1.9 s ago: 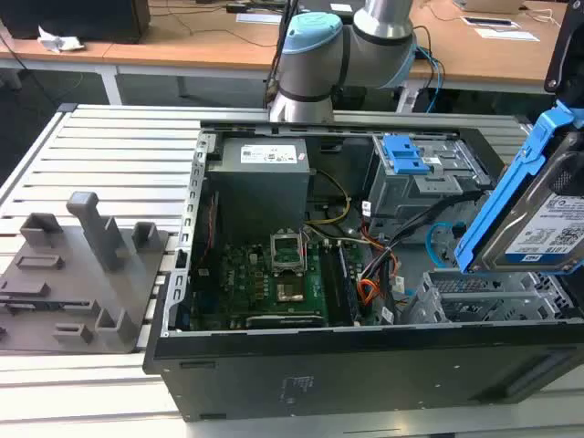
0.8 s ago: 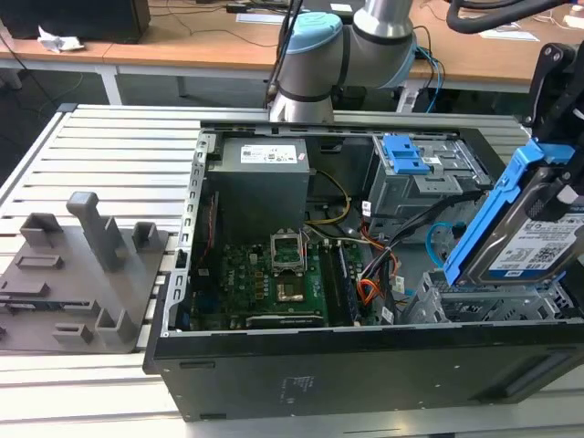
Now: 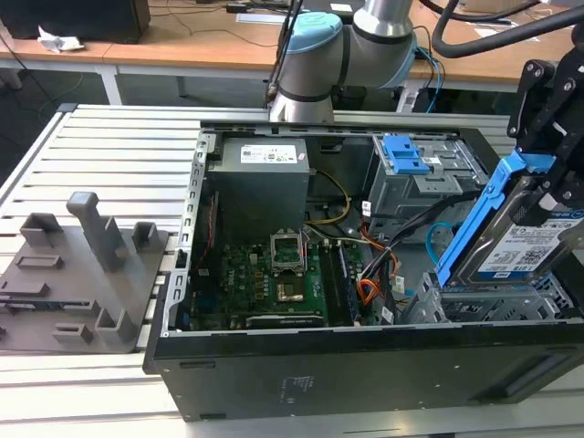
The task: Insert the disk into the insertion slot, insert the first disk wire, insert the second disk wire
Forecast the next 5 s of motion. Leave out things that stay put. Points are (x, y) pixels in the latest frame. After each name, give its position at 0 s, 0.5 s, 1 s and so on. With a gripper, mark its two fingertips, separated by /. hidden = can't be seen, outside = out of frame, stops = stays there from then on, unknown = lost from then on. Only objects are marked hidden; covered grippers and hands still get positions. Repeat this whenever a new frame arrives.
hard disk in blue caddy: (524, 224) (519, 229) (513, 234) (505, 243) (498, 251) (490, 262) (482, 275) (470, 298) (468, 302) stops
gripper: (509, 195)/(525, 218) (505, 200)/(520, 223) (501, 206)/(515, 229) (494, 217)/(507, 239) (488, 226)/(501, 248) (484, 232)/(496, 254) (483, 229)/(498, 257) (485, 235)/(494, 251) (490, 243)/(490, 243) (505, 242)/(506, 242) (500, 252)/(500, 252)

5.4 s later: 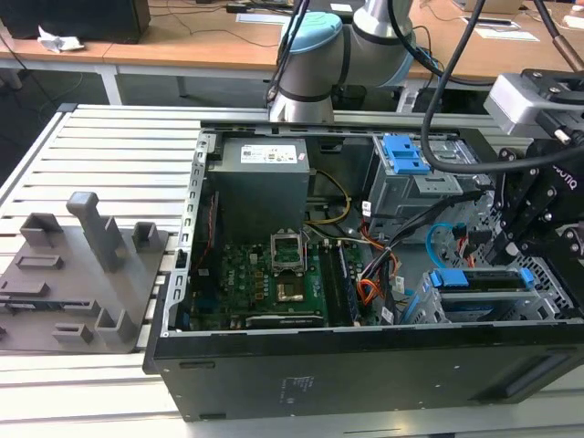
gripper: (498, 255)/(498, 256) (498, 255)/(499, 256) (498, 255)/(499, 256) (494, 248)/(503, 264) (481, 216)/(489, 230) (477, 220)/(484, 234) (475, 227)/(483, 240) (477, 230)/(481, 238) (478, 232)/(480, 236) (487, 237)/(489, 242) (498, 257)/(501, 262)

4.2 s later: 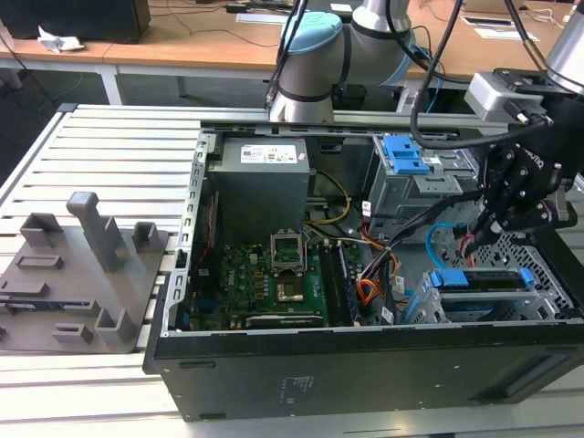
red and orange power cable: (468, 247) (471, 250) (474, 253) (476, 255) (479, 258) stops
gripper: (483, 232)/(485, 236) (490, 244)/(493, 248) (500, 260)/(503, 265) stops

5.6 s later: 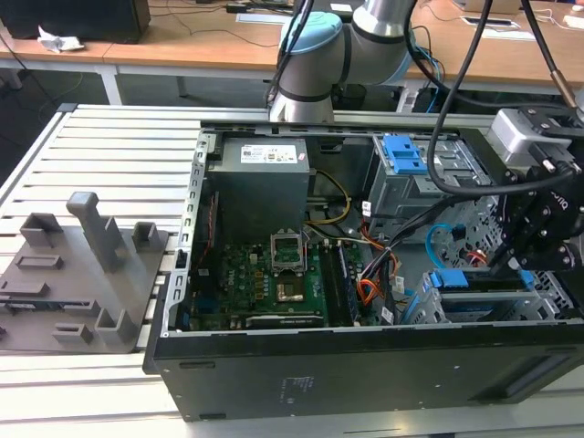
gripper: (499, 264)/(502, 269) (499, 265)/(501, 270) (501, 257)/(507, 268) (514, 247)/(514, 247) (506, 245)/(506, 246) (495, 246)/(495, 246) (495, 246)/(495, 246) (492, 241)/(498, 251) (490, 239)/(501, 254) (475, 217)/(486, 230) (460, 217)/(470, 230)

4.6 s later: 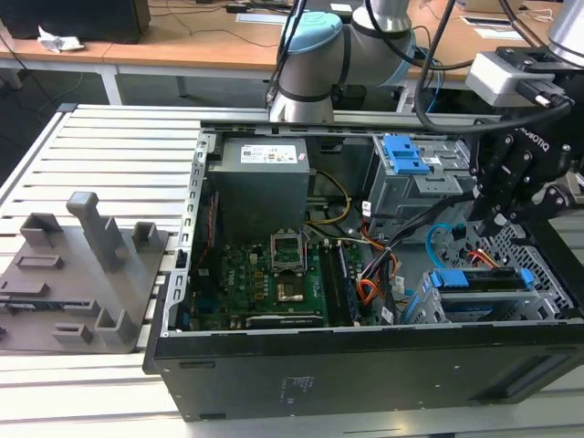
blue SATA data cable: (440, 239) (440, 239) (440, 239) (440, 239) (441, 240) (445, 244) (449, 248) (453, 252) stops
gripper: (474, 217)/(484, 230) (458, 218)/(468, 231) (452, 224)/(463, 237) (456, 230)/(460, 234) (456, 230)/(460, 234) (466, 249)/(470, 254) (477, 260)/(481, 264) stops

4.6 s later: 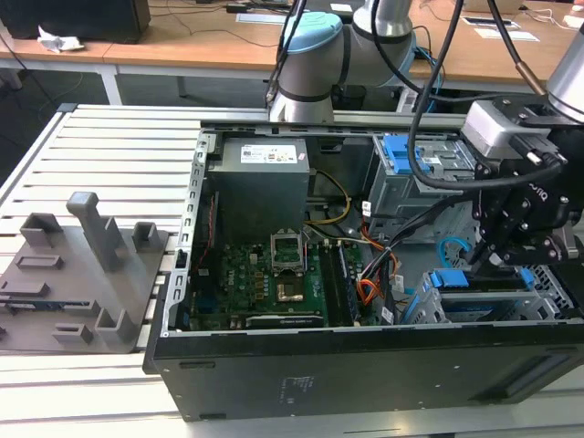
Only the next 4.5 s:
gripper: (480, 261)/(483, 266) (479, 260)/(481, 265) (480, 258)/(482, 263) (485, 258)/(488, 263) (485, 259)/(487, 264) (485, 261)/(487, 266) (485, 265)/(488, 270) (485, 266)/(488, 271) (492, 248)/(498, 259) (500, 244)/(500, 245)

